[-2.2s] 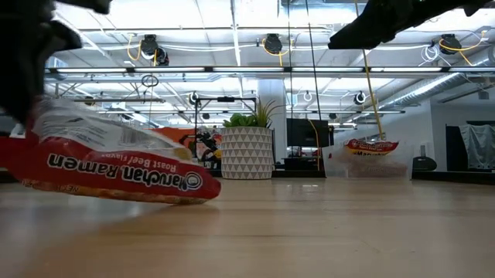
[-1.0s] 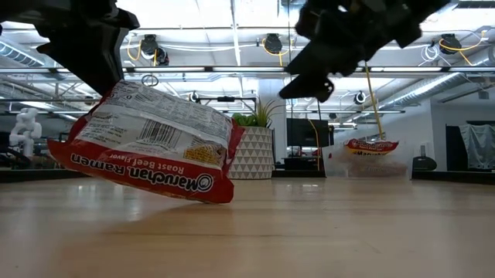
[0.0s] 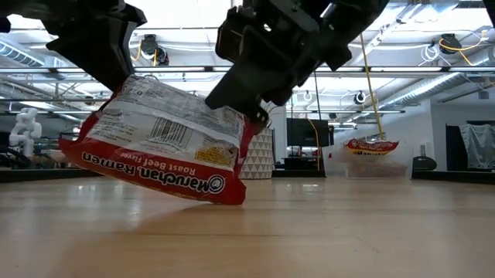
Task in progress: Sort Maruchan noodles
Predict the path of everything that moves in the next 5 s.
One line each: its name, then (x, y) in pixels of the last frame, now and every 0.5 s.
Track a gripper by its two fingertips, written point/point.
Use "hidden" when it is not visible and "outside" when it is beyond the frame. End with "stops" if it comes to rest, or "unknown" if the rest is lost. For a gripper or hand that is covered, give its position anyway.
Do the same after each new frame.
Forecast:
roast beef Maruchan ramen packet: (162, 141) (162, 140) (158, 138) (176, 139) (220, 154) (264, 168) (272, 171) (267, 171) (256, 171) (251, 171) (250, 163)
robot's left gripper: (137, 103)/(137, 103) (142, 101)/(142, 101) (146, 99)/(146, 99) (139, 97)/(136, 104) (87, 66)/(92, 71) (87, 65)/(91, 69) (100, 64)/(106, 68) (113, 67)/(118, 71) (114, 67)/(118, 70) (117, 66)/(121, 69) (158, 64)/(160, 72)
robot's right gripper: (216, 94)/(214, 125) (220, 100)/(217, 125) (217, 110)/(216, 118) (218, 102)/(217, 110) (262, 76)/(262, 79) (296, 119)/(295, 120) (311, 149)/(308, 138) (321, 174)/(321, 170) (309, 193)/(310, 190) (300, 183)/(300, 183) (292, 138)/(292, 138)

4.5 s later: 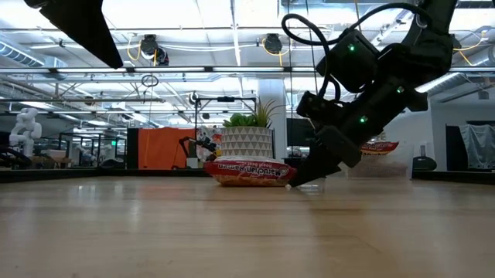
roast beef Maruchan ramen packet: (251, 171) (250, 163) (249, 155) (251, 148) (252, 148) (254, 141) (259, 124) (272, 109) (279, 102) stops
robot's left gripper: (117, 66)/(121, 69) (158, 64)/(160, 72) (219, 87)/(230, 104) (234, 126)/(256, 152) (232, 152)/(250, 173) (239, 145)/(246, 156) (241, 121)/(247, 127) (249, 122)/(254, 126) (261, 113)/(265, 115) (263, 109)/(268, 111) (260, 107)/(271, 108)
robot's right gripper: (300, 183)/(300, 183) (292, 138)/(292, 138) (282, 121)/(282, 121) (280, 115)/(280, 115) (280, 113)/(280, 113) (289, 116)/(289, 118) (302, 113)/(299, 108) (292, 86)/(283, 91) (292, 74)/(279, 86) (286, 78)/(279, 85) (286, 80)/(280, 86)

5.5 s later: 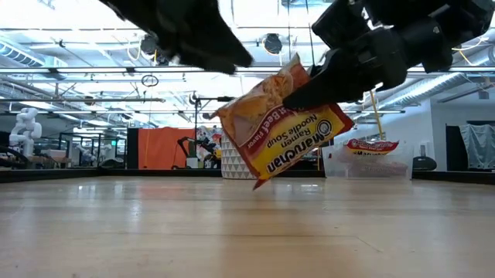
roast beef Maruchan ramen packet: (283, 122) (300, 88) (318, 78) (332, 81) (343, 94) (351, 105) (355, 115) (359, 126) (360, 129) stops
robot's left gripper: (242, 75)/(257, 70) (200, 51)/(210, 36) (196, 53)/(205, 39) (196, 52)/(205, 39) (196, 52)/(205, 39) (196, 53)/(205, 39) (196, 53)/(203, 39) (194, 51)/(200, 35) (195, 52)/(202, 36) (196, 46)/(202, 30) (192, 6)/outside
robot's right gripper: (287, 97)/(282, 101) (297, 72)/(299, 76) (318, 57)/(322, 61) (327, 64)/(329, 71) (340, 69)/(343, 76) (348, 103)/(352, 109) (348, 106)/(352, 112) (354, 116)/(362, 123) (360, 120)/(370, 127) (362, 109)/(374, 116) (361, 79)/(370, 87)

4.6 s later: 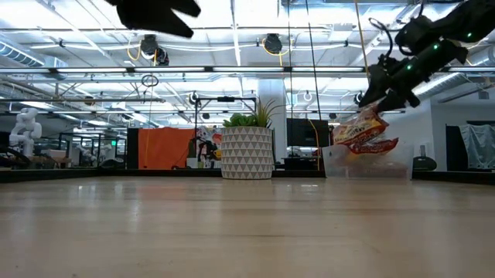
robot's left gripper: (195, 38)/(201, 20) (192, 3)/outside outside (195, 2)/outside (169, 10)/(168, 9) (161, 39)/(161, 38) (161, 52)/(161, 51) (161, 61)/(161, 61) (152, 81)/(152, 81) (138, 85)/(138, 84) (131, 92)/(131, 92)
robot's right gripper: (362, 105)/(374, 111) (361, 73)/(370, 81) (364, 36)/(362, 49) (365, 23)/(363, 29) (359, 50)/(359, 50) (353, 47)/(353, 47) (351, 70)/(351, 70) (352, 80)/(352, 80) (355, 88)/(355, 88) stops

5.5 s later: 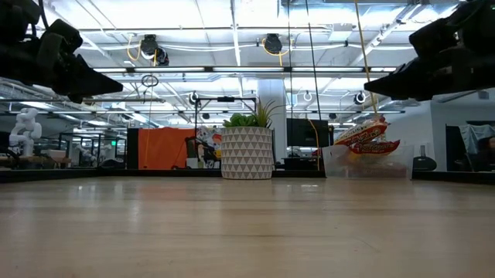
robot's left gripper: (123, 89)/(123, 88) (122, 94)/(122, 93) (122, 94)/(121, 93) (120, 87)/(119, 86) (118, 63)/(117, 62) (118, 63)/(117, 62) (118, 64)/(117, 63) (118, 64)/(117, 63) (118, 64)/(117, 63) (124, 72)/(123, 71) (124, 74)/(123, 73)
robot's right gripper: (366, 84)/(366, 84) (384, 73)/(384, 73) (382, 75)/(382, 75) (382, 79)/(382, 79) (385, 70)/(385, 70) (386, 73)/(386, 73) (381, 84)/(381, 84) (390, 75)/(390, 75) (398, 70)/(398, 70) stops

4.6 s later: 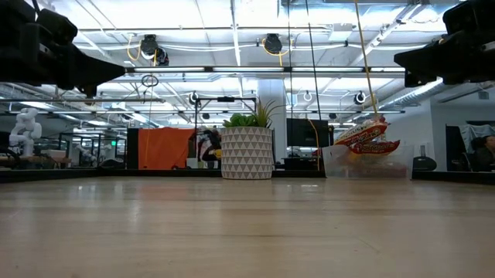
robot's left gripper: (124, 73)/(123, 72) (123, 74)/(122, 73) (118, 69)/(116, 68) (118, 66)/(116, 65) stops

